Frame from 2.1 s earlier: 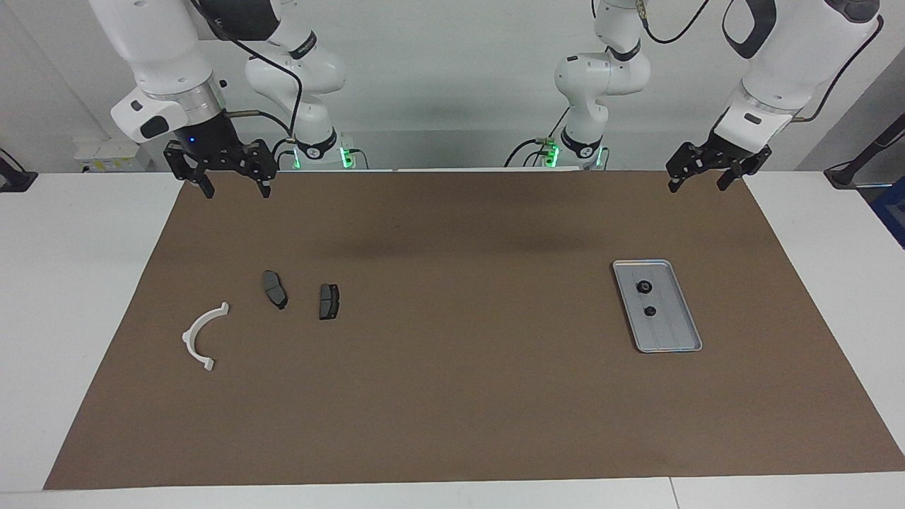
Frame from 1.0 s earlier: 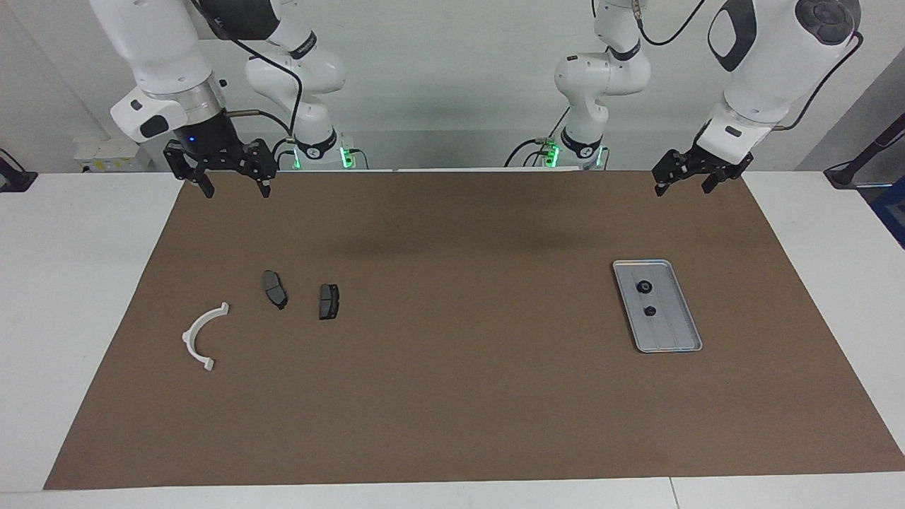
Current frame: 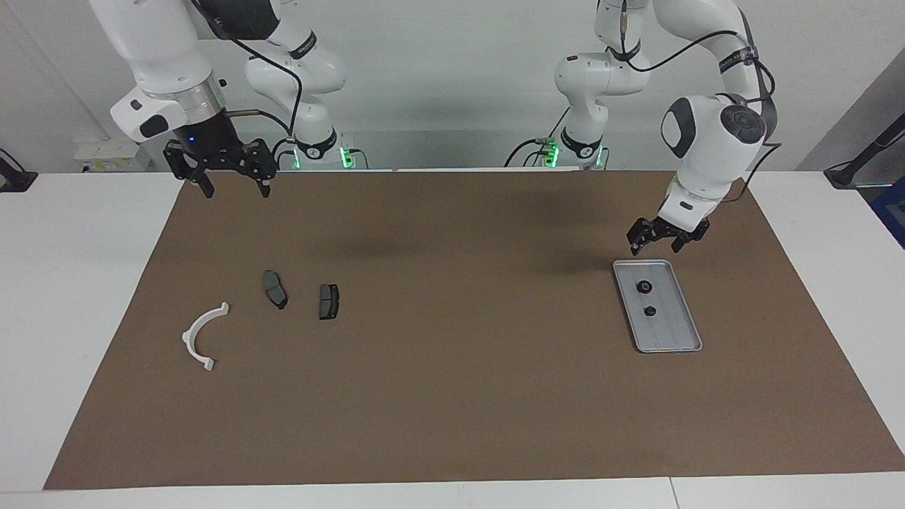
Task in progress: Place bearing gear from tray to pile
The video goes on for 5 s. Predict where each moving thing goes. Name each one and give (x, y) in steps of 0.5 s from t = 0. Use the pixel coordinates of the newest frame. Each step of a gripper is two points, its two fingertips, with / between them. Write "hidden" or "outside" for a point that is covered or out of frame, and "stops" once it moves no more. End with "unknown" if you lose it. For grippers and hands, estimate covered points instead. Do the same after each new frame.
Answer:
larger black bearing gear: (643, 286) (643, 286) (643, 286) (643, 286) (643, 286) (643, 286) (643, 286) (641, 287) (637, 291) (577, 287) (491, 292)
robot's left gripper: (637, 253)/(674, 249) (654, 268)/(688, 265) (640, 288)/(673, 286) (634, 292)/(667, 291) (632, 291)/(665, 289) (632, 289)/(664, 288) (632, 289)/(661, 288) (639, 289)/(652, 289) (640, 294)/(653, 293) (533, 286)/(546, 283) (484, 302)/(497, 298)
robot's right gripper: (213, 194)/(265, 194) (213, 194)/(265, 193) (213, 194)/(265, 193) (214, 194)/(266, 193) (214, 194)/(266, 193) (215, 194)/(267, 193) (217, 194)/(269, 194) (219, 193)/(270, 193) (224, 195)/(274, 195) (241, 221)/(289, 220) (256, 245)/(301, 245)

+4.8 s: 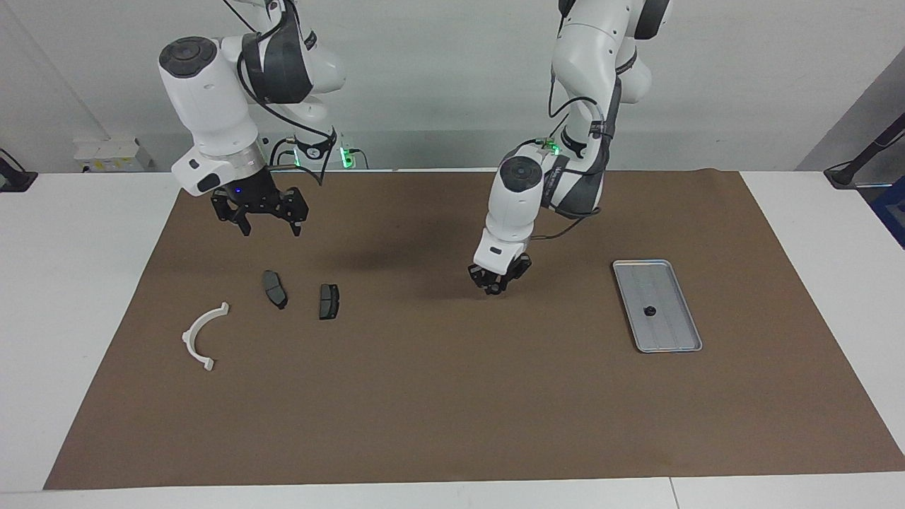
robot's left gripper: (487, 295)/(500, 291) (486, 305)/(499, 301) (481, 304)/(494, 300) (477, 305)/(499, 299) (518, 321)/(547, 313) (626, 321)/(654, 317) (642, 310)/(670, 309) (639, 308)/(665, 308) (637, 311)/(663, 310) (643, 312)/(654, 312) (647, 313)/(657, 313)
robot's right gripper: (251, 236)/(297, 236) (263, 261)/(307, 261) (269, 283)/(312, 282) (270, 289)/(313, 289) (286, 286)/(328, 288) (367, 270)/(405, 277) (416, 264)/(453, 275) (451, 276)/(486, 293) (468, 289)/(504, 305) (479, 291)/(515, 306) (472, 292)/(507, 307)

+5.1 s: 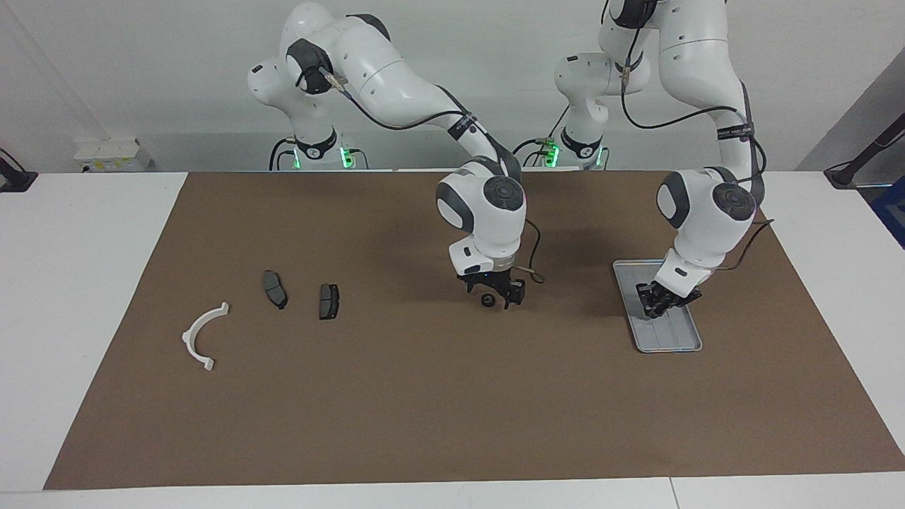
larger black bearing gear: (486, 300) (486, 300) (486, 300) (488, 300) (487, 300) (456, 296) (365, 310) (299, 325) (271, 343) (255, 357) (254, 364)
smaller black bearing gear: (653, 312) (648, 314) (646, 314) (645, 314) (622, 314) (582, 311) (510, 299) (466, 292) (460, 295) (458, 301) (458, 305)
robot's left gripper: (649, 314)/(658, 314) (644, 316)/(654, 315) (642, 316)/(651, 315) (642, 316)/(651, 315) (614, 316)/(623, 315) (583, 313)/(592, 312) (488, 298)/(497, 296) (461, 293)/(470, 291) (453, 300)/(462, 298) (452, 306)/(462, 303) (452, 309)/(464, 306)
robot's right gripper: (472, 292)/(506, 307) (475, 292)/(507, 305) (476, 293)/(504, 305) (484, 297)/(496, 302) (480, 297)/(492, 302) (447, 292)/(461, 297) (355, 301)/(372, 303) (278, 327)/(296, 325) (250, 350)/(267, 348) (244, 362)/(260, 359) (247, 364)/(262, 362)

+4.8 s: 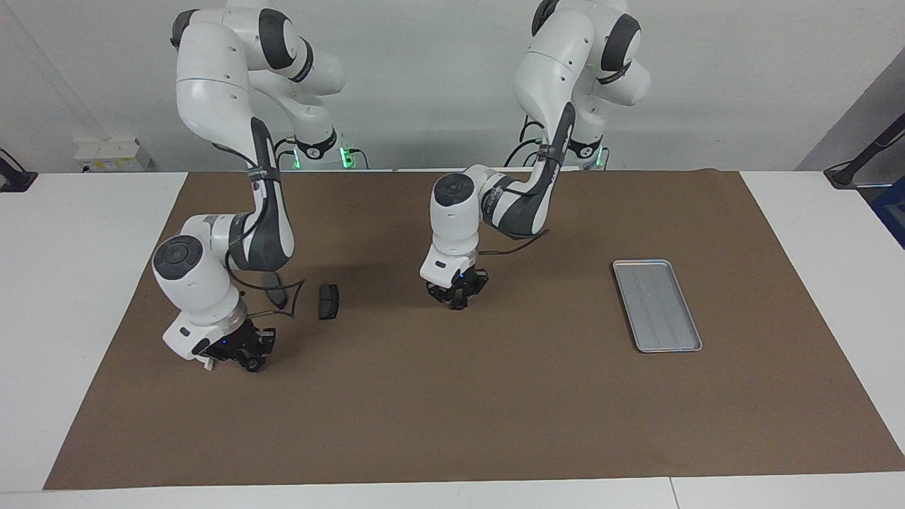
robot's left gripper: (452, 309)/(464, 306) (449, 311)/(474, 305) (471, 313)/(499, 306) (566, 314)/(605, 303) (689, 279)/(732, 267) (741, 214)/(784, 205) (696, 230)/(741, 226) (689, 223)/(734, 220) (691, 219)/(737, 216) stops
robot's right gripper: (246, 364)/(262, 361) (247, 364)/(263, 362) (242, 364)/(269, 360) (255, 336)/(300, 332) (365, 287)/(406, 295) (428, 272)/(466, 282) (442, 294)/(477, 305) (444, 304)/(476, 315) (446, 307)/(472, 316) (454, 312)/(462, 315) (450, 309)/(458, 312)

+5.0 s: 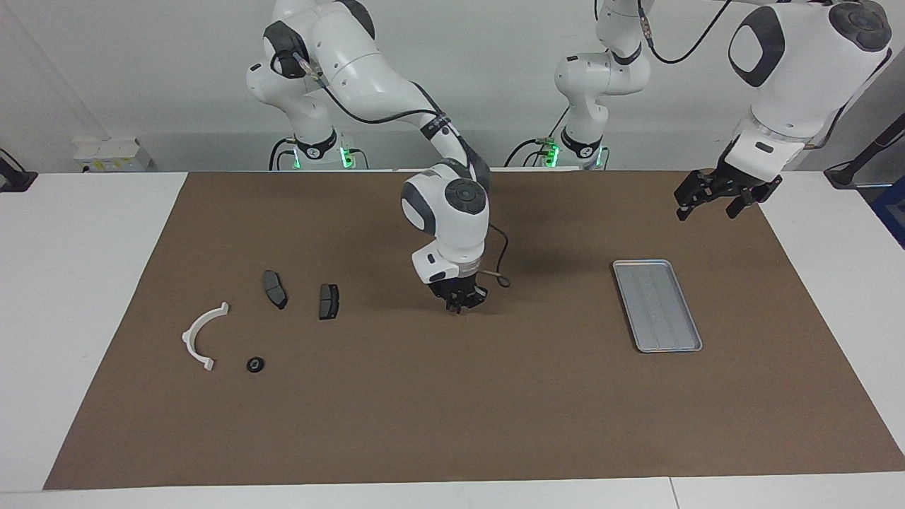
smaller black bearing gear: (455, 305) (402, 308) (338, 320) (299, 340) (290, 353) (293, 356) stops
robot's right gripper: (450, 309)/(459, 312) (403, 309)/(412, 312) (333, 322)/(343, 323) (289, 346)/(299, 345) (286, 357)/(296, 357) (290, 367)/(300, 366) (288, 367)/(302, 366) (272, 364)/(315, 361) (262, 358)/(306, 356) (246, 314)/(293, 312) (235, 229)/(285, 228)

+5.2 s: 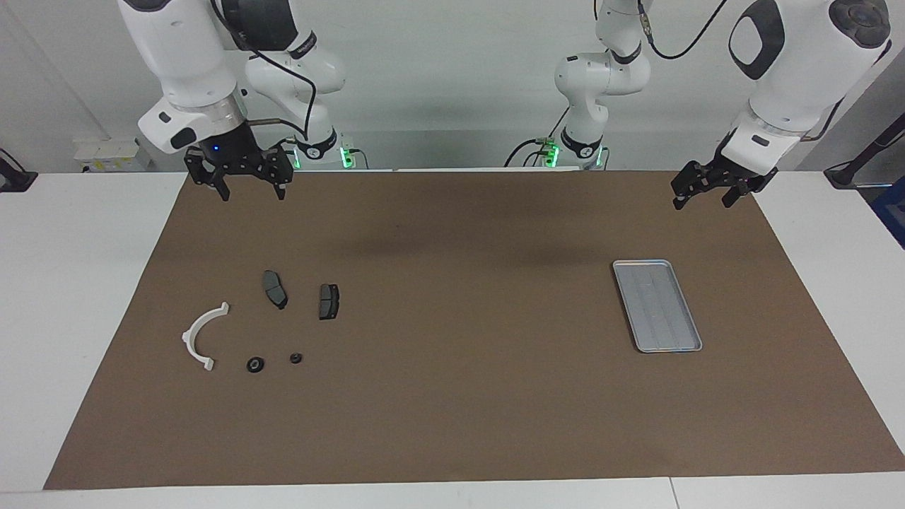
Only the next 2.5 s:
robot's right gripper: (229, 198)/(280, 198) (230, 172)/(281, 170) (228, 178)/(279, 177) stops

